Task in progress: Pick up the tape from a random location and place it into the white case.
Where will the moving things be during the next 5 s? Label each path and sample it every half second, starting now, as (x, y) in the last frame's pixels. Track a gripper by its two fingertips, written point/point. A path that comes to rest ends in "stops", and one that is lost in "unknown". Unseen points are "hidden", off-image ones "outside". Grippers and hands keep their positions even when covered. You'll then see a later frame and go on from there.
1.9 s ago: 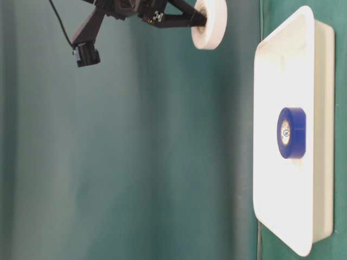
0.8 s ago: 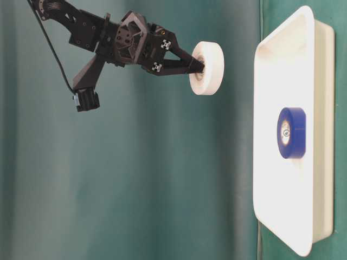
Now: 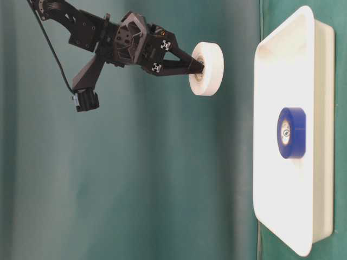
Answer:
white tape roll: (207, 69) (207, 69) (238, 74) (265, 78) (274, 80) (287, 81) (291, 81) stops
right gripper: (210, 69)/(209, 71) (210, 69)/(209, 72) (240, 74)/(238, 77) (266, 78)/(263, 80) (275, 80)/(272, 82) (280, 80)/(275, 83) (254, 77)/(250, 81) (233, 75)/(229, 79) (232, 83)/(229, 88) (247, 99)/(242, 105) (186, 60)/(191, 53)

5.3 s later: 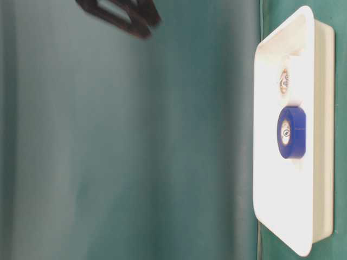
left gripper: outside outside outside outside outside outside (170, 191)/(170, 216) (169, 107)/(168, 126) (194, 58)/(188, 73) (231, 70)/(218, 83) (238, 75)/(223, 86)

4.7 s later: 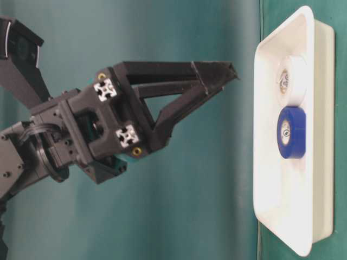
left gripper: (237, 76)/(223, 87) (240, 75)/(225, 86) (248, 74)/(232, 86) (251, 74)/(234, 86) (272, 73)/(251, 86) (334, 73)/(309, 86) outside outside outside outside outside

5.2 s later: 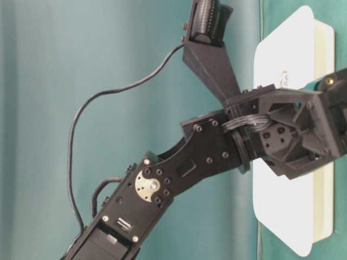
yellow tape roll: hidden hidden (290, 103) (238, 104) (171, 105) (173, 104) (172, 105) (172, 111) (173, 156) (168, 237) (166, 220)
left gripper: outside outside (317, 95)/(299, 101) (259, 97)/(246, 102) (186, 100)/(178, 103) (188, 99)/(180, 103) (187, 100)/(179, 103) (187, 106)/(179, 110) (187, 158)/(179, 158) (183, 251)/(176, 244) (176, 219)/(171, 217)

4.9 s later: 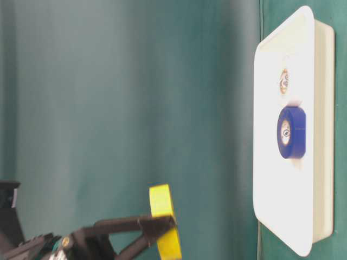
yellow tape roll: (165, 223) (168, 211) (170, 211) (170, 210) (170, 210) (170, 210) (205, 204) (248, 196) (282, 190) (285, 188) (290, 187)
left gripper: (176, 224)/(171, 222) (176, 204)/(172, 205) (178, 201)/(174, 201) (178, 201)/(174, 201) (178, 201)/(174, 201) (178, 201)/(174, 201) (214, 194)/(209, 196) (259, 186)/(252, 188) (294, 179)/(287, 182) (298, 177)/(288, 183) (286, 175)/(273, 190)

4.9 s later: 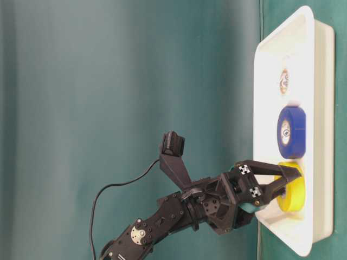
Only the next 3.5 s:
left gripper: (301, 174)/(287, 189) (241, 179)/(231, 194) (188, 188)/(183, 200) (190, 189)/(186, 195) (197, 198)/(192, 199) (175, 225)/(175, 235) outside outside

